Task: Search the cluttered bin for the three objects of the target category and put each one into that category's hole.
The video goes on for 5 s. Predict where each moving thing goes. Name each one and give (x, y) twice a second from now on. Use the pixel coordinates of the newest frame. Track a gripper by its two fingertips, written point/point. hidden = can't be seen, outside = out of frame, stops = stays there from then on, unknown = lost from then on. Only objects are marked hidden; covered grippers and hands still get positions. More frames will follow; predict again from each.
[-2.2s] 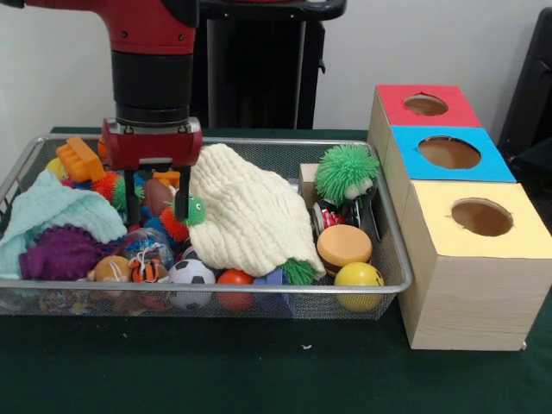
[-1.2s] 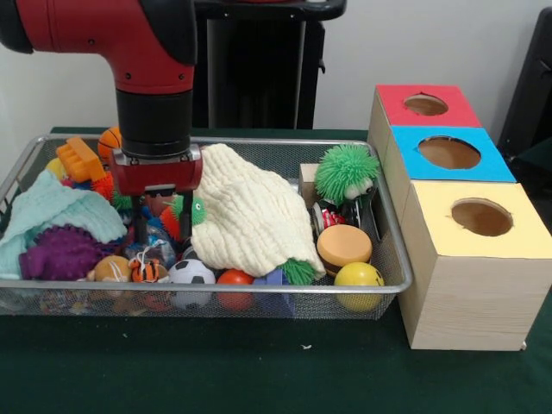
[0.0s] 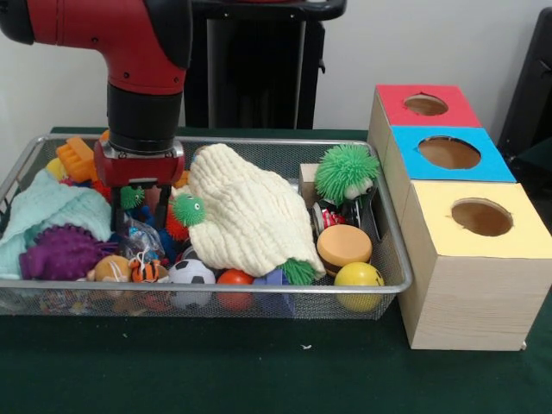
crushed clear plastic bottle: (141, 241) (140, 240) (138, 245) (134, 248) (127, 247) (129, 235) (123, 202) (132, 165) (166, 142) (239, 127) (325, 110)
gripper: (150, 229)/(120, 233) (149, 229)/(119, 233) (149, 240)/(118, 244) (133, 245)/(131, 245) (127, 241)/(126, 241) (135, 229)/(134, 229) (134, 194)/(132, 194) (137, 154)/(135, 154) (182, 130)/(180, 130) (251, 114)/(249, 115) (335, 96)/(333, 97)

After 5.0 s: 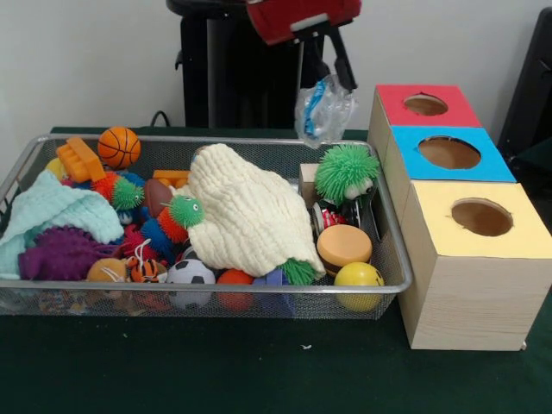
crushed clear plastic bottle: (325, 110) (398, 101) (431, 111) (439, 128) (448, 130) (458, 126) (467, 120) (472, 119) (461, 129) (448, 137) hidden
gripper: (330, 97)/(329, 98) (399, 87)/(398, 87) (437, 96)/(435, 97) (443, 114)/(441, 115) (449, 116)/(447, 117) (463, 109)/(462, 110) (472, 102)/(470, 103) (475, 103)/(474, 103) (466, 112)/(465, 112) (454, 118)/(446, 120) (468, 114)/(436, 124)

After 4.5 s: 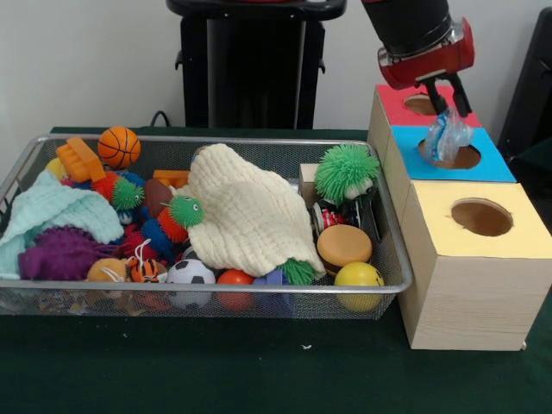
gripper: (454, 118)/(446, 120) (468, 114)/(436, 124) (454, 115)/(423, 124) (418, 113)/(388, 121) (372, 128)/(341, 134) (313, 142)/(283, 145) (265, 171)/(235, 173) (254, 193)/(226, 195) (249, 210)/(221, 213) (244, 220)/(217, 223) (238, 227)/(219, 229)

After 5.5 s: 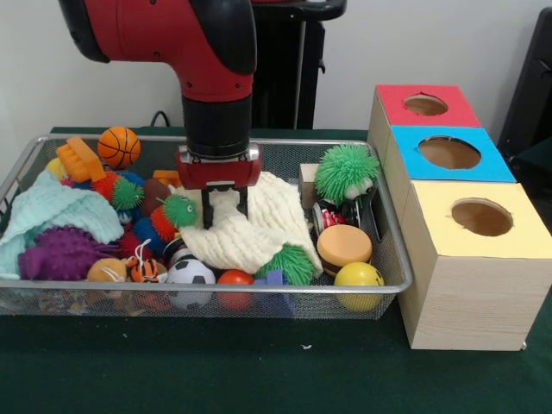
cream cloth: (244, 219) (264, 211) (281, 164) (276, 145) (298, 135) (318, 161) (317, 195) stops
gripper: (233, 229)/(213, 230) (270, 201)/(250, 204) (283, 152)/(263, 156) (276, 130)/(256, 134) (296, 120)/(275, 125) (326, 121)/(297, 131) (340, 123)/(311, 134) (339, 131)/(310, 141) (313, 146)/(283, 154) (303, 152)/(272, 160) (266, 153)/(235, 160)

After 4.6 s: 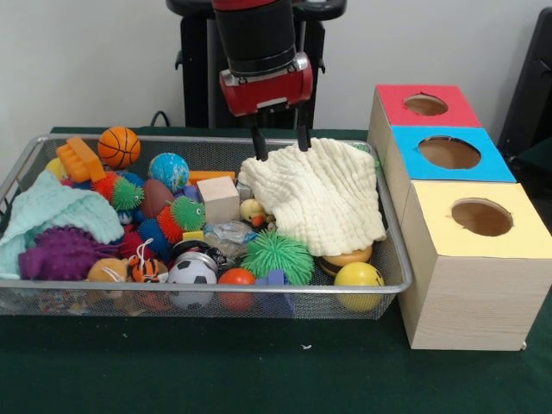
multicolored spiky caterpillar toy: (162, 231) (162, 231) (162, 231) (163, 231) (170, 232) stops
gripper: (300, 152)/(269, 160) (258, 154)/(226, 161) (215, 170)/(183, 175) (203, 199)/(172, 205) (223, 213)/(195, 220) (228, 214)/(200, 221) (230, 213)/(201, 220) (232, 204)/(201, 211) (225, 199)/(193, 205) (230, 203)/(198, 209) (227, 207)/(197, 213)

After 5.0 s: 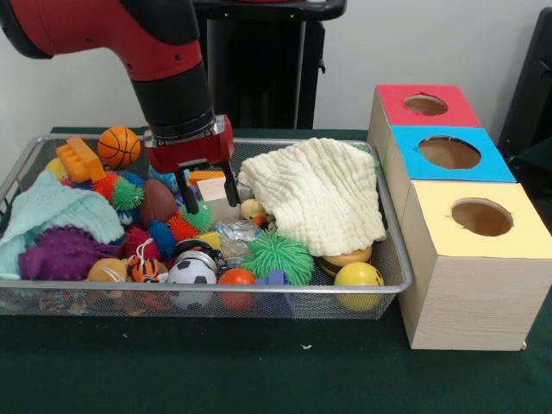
gripper: (227, 207)/(197, 214) (234, 210)/(205, 217) (261, 209)/(231, 218) (273, 214)/(244, 224) (273, 215)/(245, 224) (270, 215)/(242, 224) (269, 216)/(241, 226) (261, 219)/(233, 228) (258, 221)/(230, 230) (246, 221)/(218, 230) (235, 221)/(207, 229)

